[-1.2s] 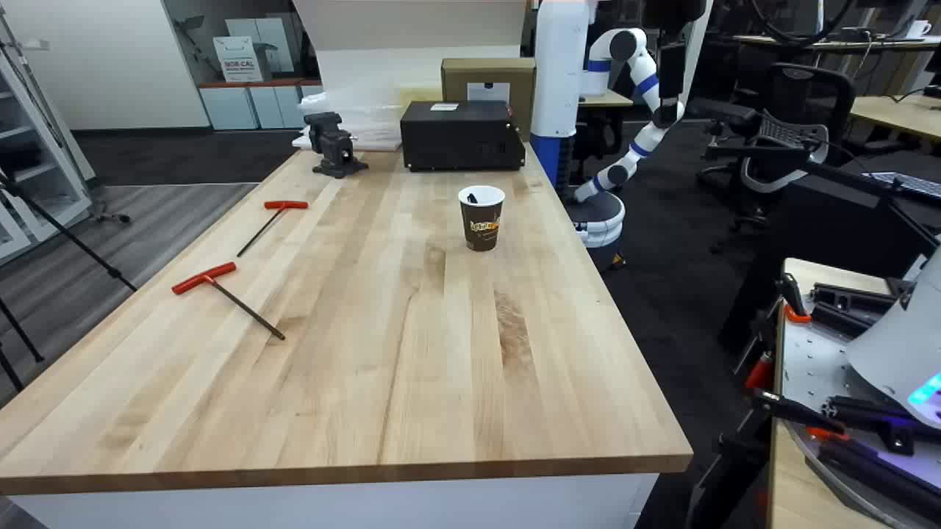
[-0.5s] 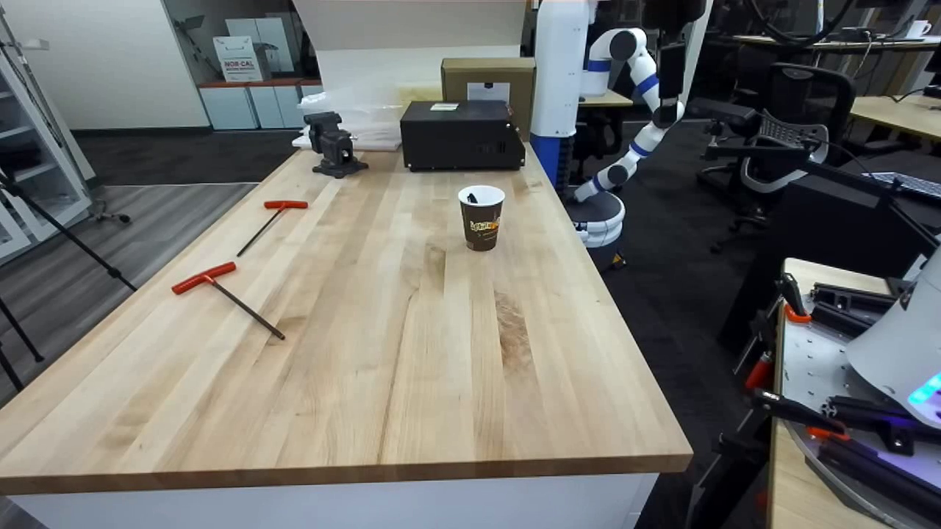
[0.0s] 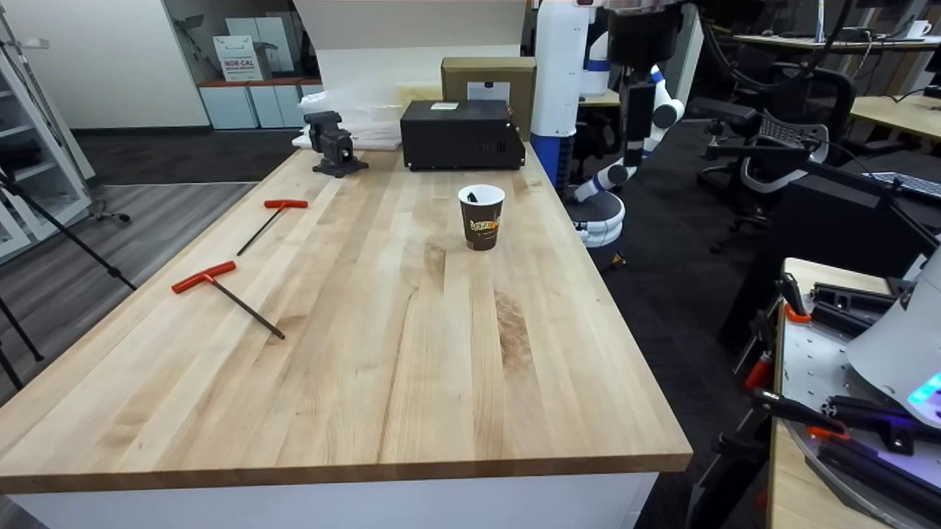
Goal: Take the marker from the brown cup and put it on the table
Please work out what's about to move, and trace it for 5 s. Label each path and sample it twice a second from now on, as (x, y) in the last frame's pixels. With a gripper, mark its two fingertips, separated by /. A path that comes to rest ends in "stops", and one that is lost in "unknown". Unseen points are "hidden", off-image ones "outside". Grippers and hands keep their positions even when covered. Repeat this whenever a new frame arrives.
black robot gripper: (632, 168)/(626, 148) (540, 201)/(541, 179) (473, 212)/(487, 192) (458, 200)/(476, 184) (460, 196)/(481, 179) (464, 198)/(487, 176) (465, 204)/(483, 188) (465, 204)/(475, 198) (465, 203)/(472, 200) stops

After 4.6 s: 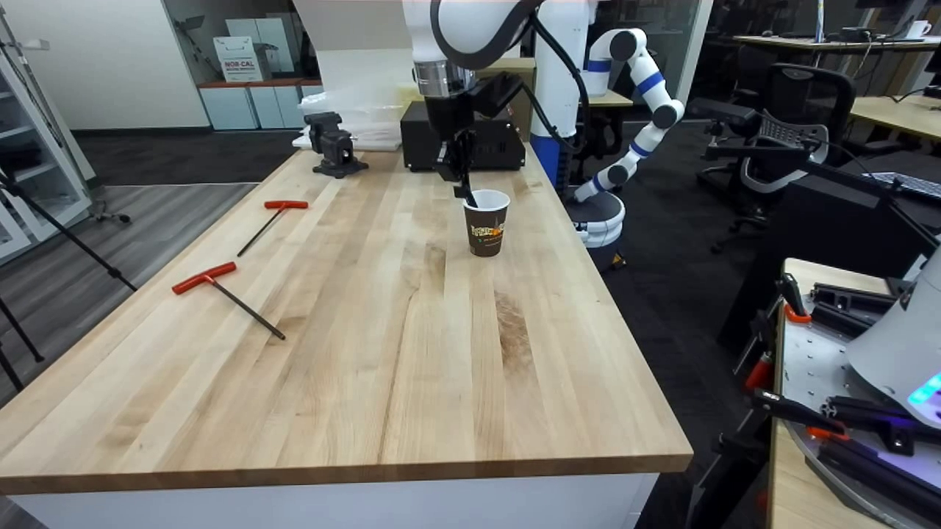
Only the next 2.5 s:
black and grey marker: (481, 217) (481, 216) (480, 201) (475, 194) (470, 231) (476, 287)
black robot gripper: (460, 197)/(469, 194) (460, 196)/(469, 193) (458, 180)/(467, 177) (451, 168)/(459, 165) (443, 200)/(449, 195) (445, 254)/(453, 248)

